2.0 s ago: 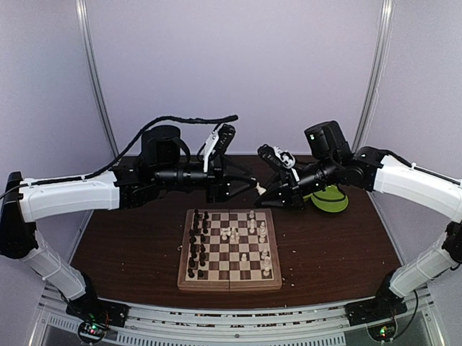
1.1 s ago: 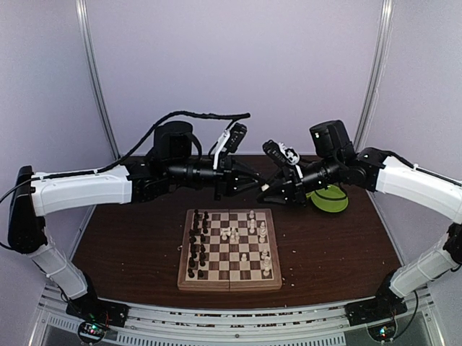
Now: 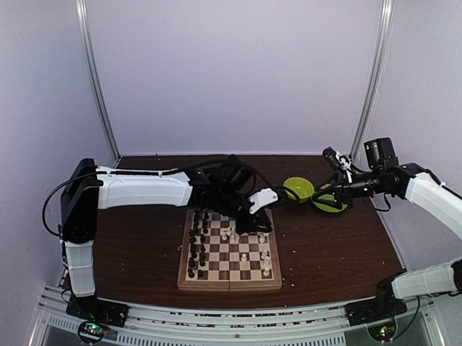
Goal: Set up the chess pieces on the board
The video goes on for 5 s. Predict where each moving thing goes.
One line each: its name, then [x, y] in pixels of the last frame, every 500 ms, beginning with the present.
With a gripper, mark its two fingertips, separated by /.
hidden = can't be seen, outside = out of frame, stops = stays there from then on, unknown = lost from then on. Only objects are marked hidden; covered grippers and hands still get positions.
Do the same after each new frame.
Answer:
tall white chess piece: [261, 231] [263, 239] [264, 244] stops
robot's left gripper: [270, 227]/[270, 230] [270, 238]/[271, 241] [269, 242]/[269, 246] [269, 241]/[269, 245] [268, 240]/[269, 247] [269, 237]/[270, 245] [260, 208]/[263, 220] [242, 241]/[245, 252] [243, 254]/[244, 259] [249, 238]/[250, 240] [253, 234]/[254, 236]
robot's right gripper: [313, 198]/[315, 190] [313, 200]/[315, 191] [313, 201]/[314, 193] [312, 202]/[314, 193] [312, 204]/[313, 196] [312, 204]/[313, 196] [312, 205]/[313, 196] stops

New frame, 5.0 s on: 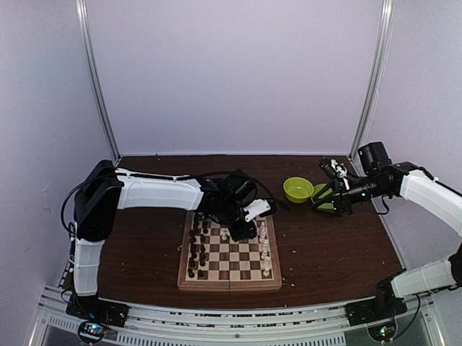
white pawn: hidden hidden hidden [233, 231] hidden hidden [235, 234] [235, 231] [238, 221] [250, 185] [261, 166]
white rook: [225, 231] [225, 231] [225, 231] [225, 231] hidden hidden [227, 232] [227, 230] [228, 221] [238, 190] [248, 174]
white knight: [229, 231] [229, 231] [229, 231] [229, 231] hidden hidden [230, 231] [232, 227] [235, 216] [242, 180] [250, 163]
robot's left gripper: [253, 234]/[254, 236] [252, 237]/[253, 239] [248, 227]/[252, 234] [234, 217]/[240, 225] [233, 227]/[237, 231] [234, 229]/[236, 232] [233, 229]/[234, 230] [234, 217]/[235, 218] [232, 217]/[233, 219] [238, 177]/[239, 178] [244, 163]/[245, 164]
robot's right gripper: [312, 208]/[313, 200] [312, 209]/[313, 200] [312, 209]/[313, 201] [312, 209]/[313, 201] [312, 210]/[313, 202] [312, 210]/[313, 202] [312, 209]/[313, 201] [312, 209]/[312, 201] [308, 204]/[309, 197] [287, 168]/[288, 170] [265, 150]/[261, 158]

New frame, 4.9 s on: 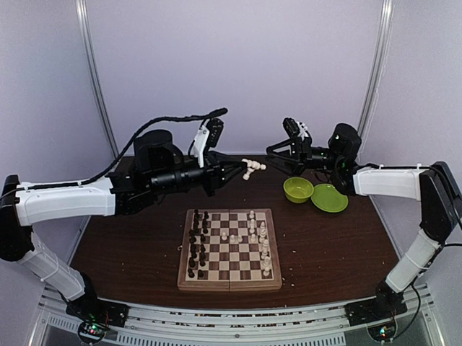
white pawn: [261, 167] [260, 164] [260, 162] [259, 168] [261, 190] [274, 193] hidden hidden hidden [253, 247] [253, 247]
white rook: [248, 174] [249, 172] [250, 169] [248, 181] [241, 221] [236, 231] [223, 222] [204, 211] [197, 205] stops
white knight: [250, 164] [250, 161] [250, 159] [248, 170] [242, 211] [238, 223] [226, 214] [206, 202] [198, 196] stops
robot's left gripper: [244, 164]/[245, 165] [243, 160]/[244, 161] [244, 159]/[245, 161] [242, 172]/[243, 173] [237, 212]/[239, 213] [235, 221]/[236, 222] [223, 213]/[225, 214] [201, 202]/[203, 202] [188, 191]/[190, 191] [189, 193]/[191, 193] [191, 195]/[192, 195]
robot's right gripper: [267, 151]/[264, 159] [265, 153]/[261, 162] [262, 157]/[260, 162] [261, 167]/[260, 169] [262, 189]/[262, 190] [275, 192]/[276, 191] [261, 230]/[261, 228] [255, 246]/[254, 243] stops

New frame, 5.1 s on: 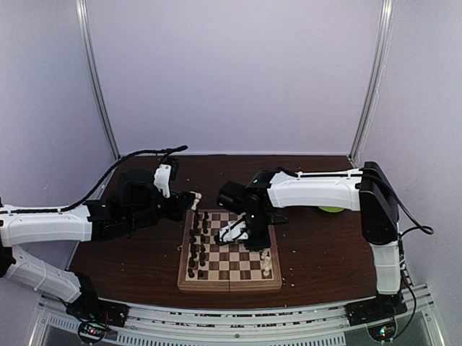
white rook: [195, 204] [195, 204] [196, 205] [212, 174] [229, 131] [237, 125] [238, 122] [240, 121] [241, 122] [245, 133] hidden
white knight: [196, 195] [196, 195] [197, 195] [211, 163] [225, 120] [231, 113] [232, 111] [233, 110] [235, 112] [230, 116] [214, 126]
robot's left gripper: [191, 195]/[193, 195] [191, 195]/[193, 195] [192, 195]/[194, 196] [207, 163]/[208, 163] [218, 121]/[219, 121] [222, 115]/[222, 115] [226, 117]/[226, 116] [226, 115]/[226, 114] [230, 117]/[230, 117] [230, 118]/[230, 118] [192, 117]/[192, 117]
robot's right gripper: [255, 249]/[254, 245] [253, 249]/[253, 242] [253, 248]/[252, 240] [262, 160]/[267, 153] [254, 130]/[249, 136] [249, 127]/[243, 133] [245, 125]/[240, 131] [243, 126]/[238, 131] [242, 124]/[238, 128] [241, 128]/[239, 129] [263, 143]/[264, 141]

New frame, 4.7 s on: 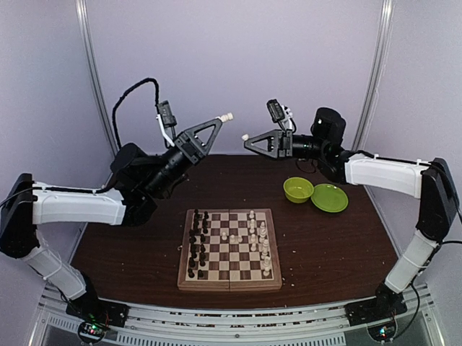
white rook: [247, 140] hidden hidden hidden hidden hidden [263, 213] stops
white knight: [225, 118] [207, 132] [200, 144] [202, 153] [203, 157] [204, 160] [205, 161] [208, 168] [213, 182] [217, 185] [218, 186]
robot's left gripper: [218, 121]/[219, 121] [190, 130]/[191, 130] [193, 146]/[194, 146] [195, 156]/[196, 156] [196, 159]/[197, 159] [197, 162]/[198, 162] [199, 164]/[200, 164] [202, 167]/[203, 167] [209, 185]/[210, 186] [213, 186]/[214, 186] [213, 186]/[215, 187]
robot's right gripper: [246, 143]/[246, 143] [275, 168]/[275, 165] [281, 186]/[279, 183] [269, 194]/[266, 192] [270, 204]/[267, 202] [270, 211]/[263, 206] [270, 206]/[262, 199] [265, 190]/[264, 179] [261, 198]/[264, 194] [262, 208]/[266, 204] [264, 213]/[267, 211]

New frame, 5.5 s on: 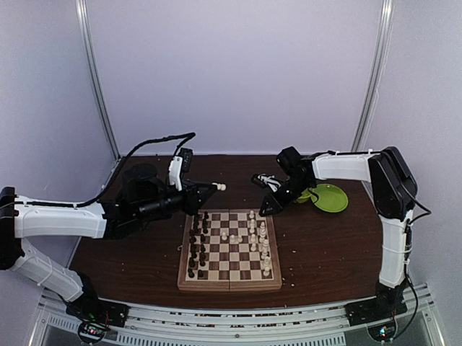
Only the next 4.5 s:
white knight: [219, 187] [220, 189] [240, 197] [254, 224] [262, 210] hidden hidden hidden hidden hidden
robot's left gripper: [214, 187]/[215, 187] [215, 189]/[216, 189] [232, 184]/[233, 185] [251, 221]/[252, 222] [261, 207]/[262, 209] [259, 208]/[260, 210] [261, 213]/[262, 214] [261, 219]/[262, 220] stops
robot's right gripper: [261, 215]/[264, 213] [259, 216]/[263, 214] [278, 174]/[281, 168] [304, 205]/[307, 196] [308, 199]/[312, 190] [308, 200]/[312, 192] [308, 202]/[312, 194] stops

